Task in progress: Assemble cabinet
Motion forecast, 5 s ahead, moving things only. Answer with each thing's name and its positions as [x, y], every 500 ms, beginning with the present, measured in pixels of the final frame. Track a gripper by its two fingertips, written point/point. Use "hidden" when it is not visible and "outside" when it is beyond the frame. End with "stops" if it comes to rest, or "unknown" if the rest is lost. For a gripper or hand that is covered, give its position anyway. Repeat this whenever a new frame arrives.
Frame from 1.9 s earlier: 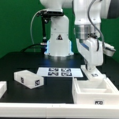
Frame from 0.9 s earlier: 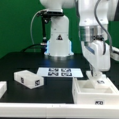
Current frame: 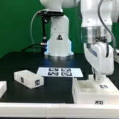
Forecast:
white cabinet door with handle: [100, 84] [102, 86] stops
gripper: [97, 79]/[97, 80] [99, 82]/[100, 83] [99, 83]/[100, 83] [100, 70]/[104, 74] [99, 68]/[105, 76] [105, 62]/[107, 71] [103, 63]/[105, 72] [100, 68]/[101, 78] [101, 71]/[100, 79] [100, 71]/[99, 80] [100, 74]/[99, 78]

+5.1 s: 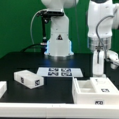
white cabinet door with handle: [100, 80] [100, 78] [99, 75] [93, 74] [92, 74] [90, 73] [86, 73] [82, 73] [80, 73] stops
gripper: [100, 74]/[99, 78] [99, 74]/[99, 75] [98, 70]/[99, 70] [92, 69]/[94, 69] [91, 69]/[93, 69] [90, 68]/[92, 68] [87, 68]/[88, 67] [85, 68]/[85, 68] [81, 68]/[80, 68] [82, 69]/[82, 69] [81, 70]/[81, 69]

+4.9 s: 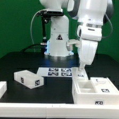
white cabinet door with handle: [102, 86] [102, 86] [101, 86] [100, 86] [100, 86] [101, 86] [100, 86] [99, 85] [96, 84] [98, 85] [99, 86]
white cabinet door with handle: [80, 74] [79, 72] [79, 72] [79, 73] [76, 73] [77, 73] [77, 73] [77, 75] [75, 75] [78, 80] [81, 84]
white cabinet body: [96, 92] [96, 92] [95, 92] [94, 92] [94, 92] [95, 92] [94, 92] [92, 91] [90, 90] [91, 91] [93, 92]
gripper: [81, 70]/[81, 69] [81, 68]/[81, 67] [80, 67]/[80, 67] [81, 68]/[80, 68] [78, 69]/[78, 68] [80, 68]/[79, 67] [78, 68]/[78, 68] [78, 70]/[78, 69] [76, 70]/[76, 70] [85, 75]/[84, 75] [84, 80]/[83, 79]

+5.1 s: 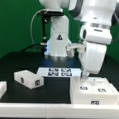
gripper: [84, 80]/[83, 79] [83, 81]/[83, 81] [83, 82]/[82, 80] [84, 71]/[83, 66] [83, 73]/[82, 66] [76, 68]/[86, 65] [70, 68]/[88, 67] [73, 71]/[97, 71] [67, 73]/[89, 74] [72, 83]/[94, 84] [74, 85]/[97, 85]

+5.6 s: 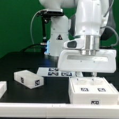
white cabinet door with handle: [99, 86] [100, 81] [101, 78] [99, 76] [98, 77] [101, 81] [104, 84] [106, 86] [107, 88] stops
white cabinet door with handle: [83, 86] [84, 81] [84, 77] [82, 75] [82, 76] [84, 81] [86, 84] [88, 86] [89, 87] stops
white cabinet body: [92, 92] [94, 88] [93, 84] [90, 80] [89, 78] [91, 81] [94, 83] [96, 85] [97, 86] stops
gripper: [82, 85]/[89, 85] [86, 74]/[92, 74] [87, 70]/[93, 71] [84, 59]/[91, 60] [85, 54]/[93, 54] [88, 55]/[95, 56] [91, 58]/[99, 59] [93, 60]/[101, 60] [95, 60]/[103, 61] [77, 50]/[103, 51] [69, 51]/[95, 50]

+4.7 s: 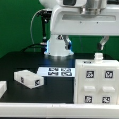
gripper: [70, 50]/[97, 50] [57, 54]/[83, 53] [48, 54]/[73, 53] [36, 55]/[61, 53] [36, 55]/[61, 54] [35, 55]/[60, 54] [27, 56]/[52, 54] [22, 60]/[46, 60] [20, 66]/[44, 65] [20, 71]/[43, 70] [21, 77]/[43, 79]

